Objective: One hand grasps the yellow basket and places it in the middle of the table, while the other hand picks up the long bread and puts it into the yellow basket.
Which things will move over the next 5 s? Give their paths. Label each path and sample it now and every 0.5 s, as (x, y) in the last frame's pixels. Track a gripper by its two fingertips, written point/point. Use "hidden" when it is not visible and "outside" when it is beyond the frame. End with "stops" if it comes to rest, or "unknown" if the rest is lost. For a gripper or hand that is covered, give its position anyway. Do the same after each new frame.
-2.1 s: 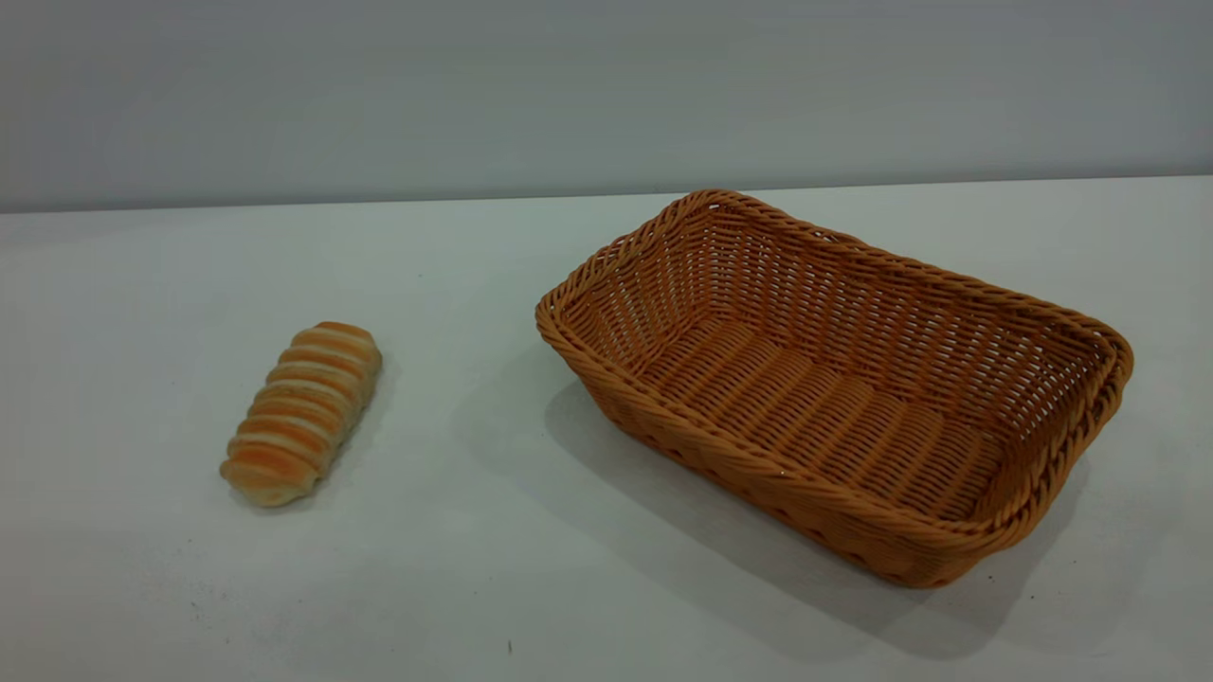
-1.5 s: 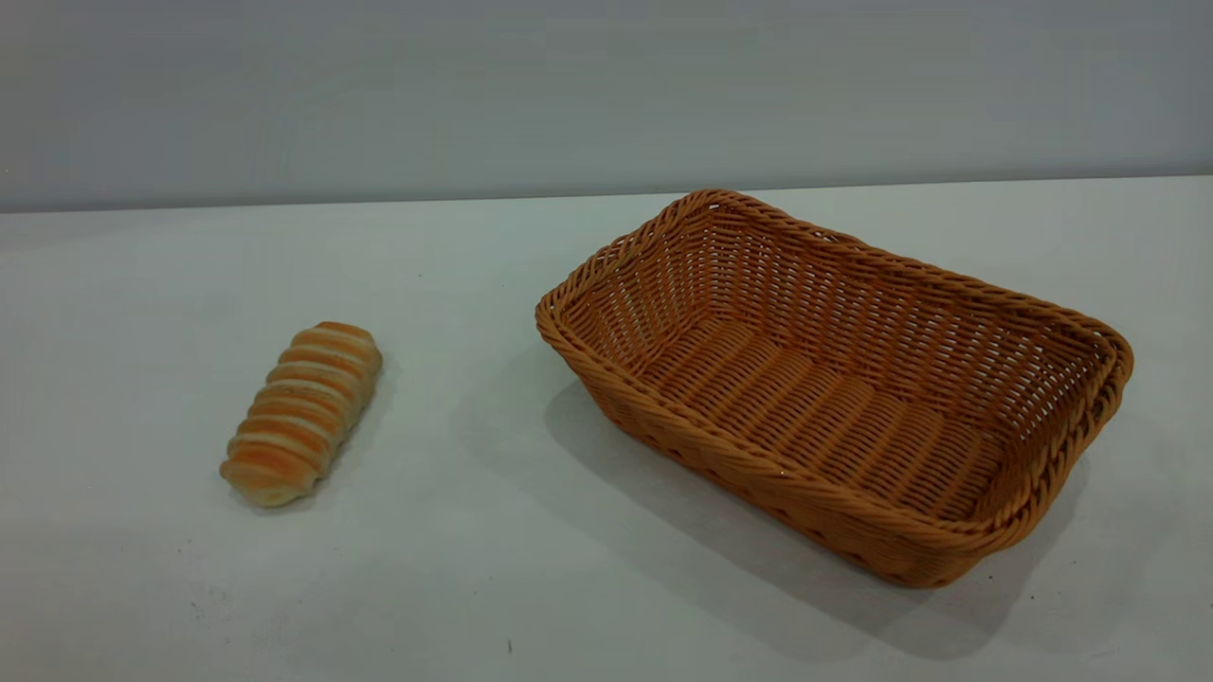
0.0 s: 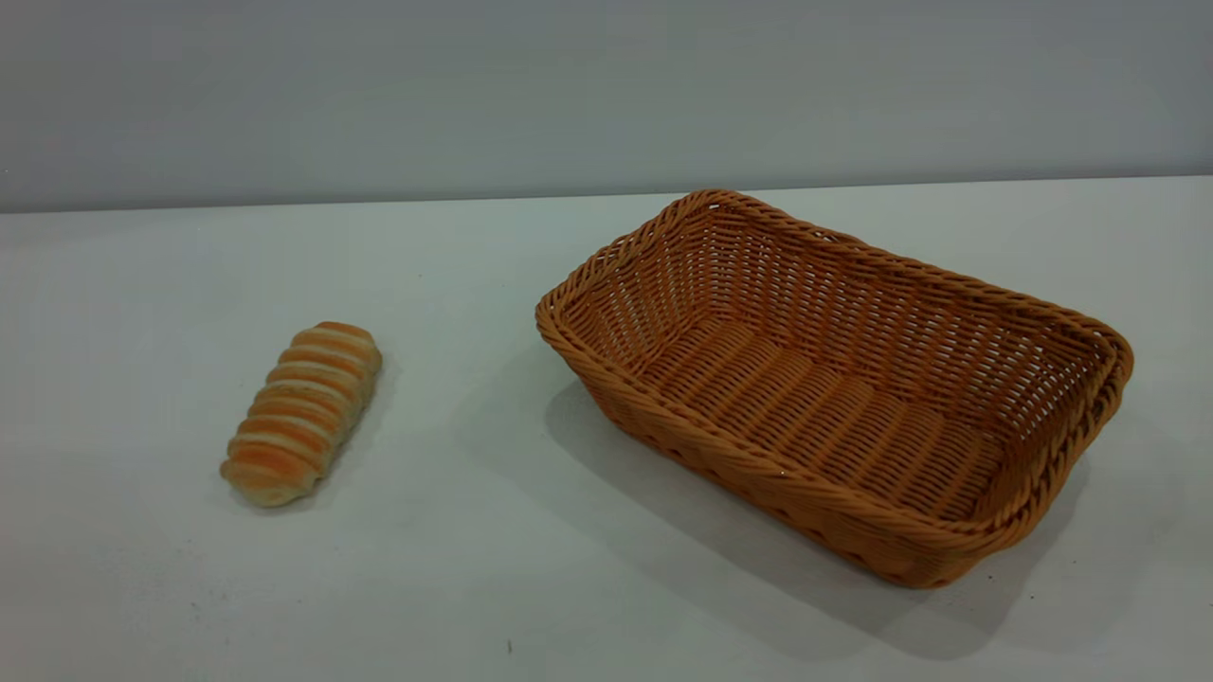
woven wicker basket: (832, 390) (832, 390) (832, 390) (797, 376) (752, 357) (665, 413) (597, 468) stops
robot's left gripper: outside outside outside outside outside outside outside outside outside (33, 330)/(109, 326) (230, 313)/(279, 321)
robot's right gripper: outside outside (1114, 365)/(1204, 402) (1020, 441)/(1094, 484) (978, 416)/(990, 423) (820, 421)/(834, 424) (841, 380)/(908, 407) (1129, 184)/(1208, 193) outside outside outside

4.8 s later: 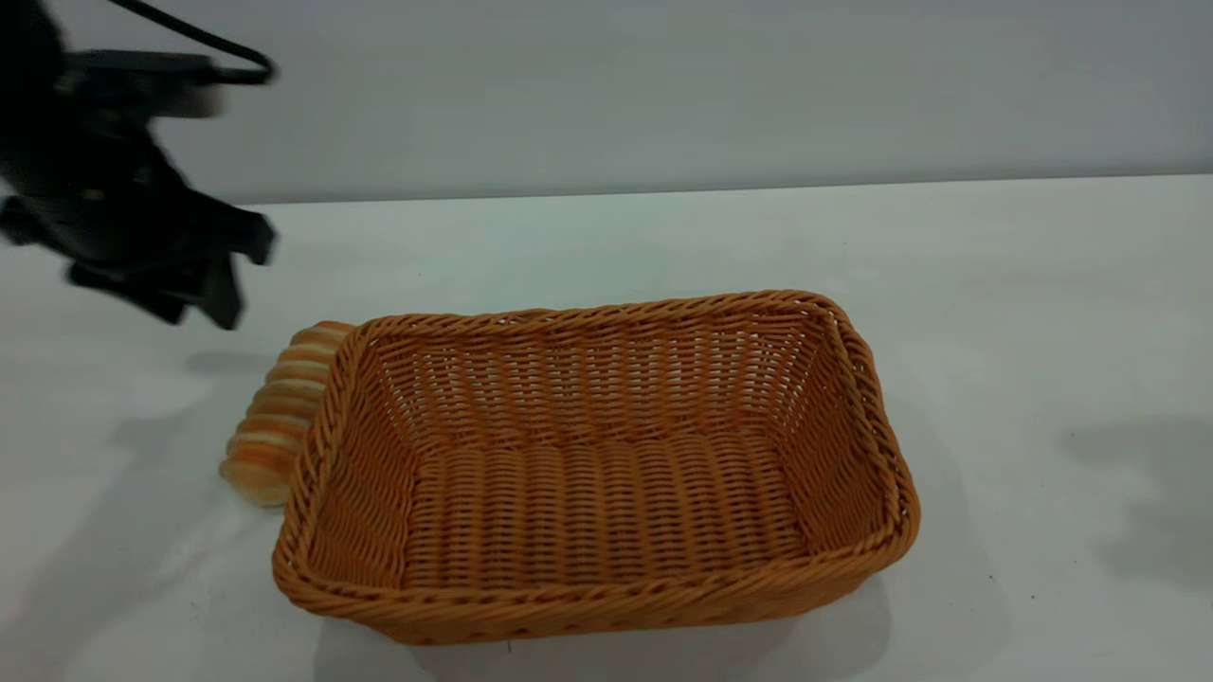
long striped bread: (301, 413) (301, 413) (287, 413) (250, 241) (435, 306) (593, 380) (604, 445) (610, 481) stops
robot's left gripper: (178, 308)/(232, 314) (273, 360)/(318, 367) (294, 362)/(297, 363) (242, 162)/(245, 163) (600, 254)/(603, 255) (610, 301)/(618, 303) (455, 142)/(518, 173) outside outside outside outside

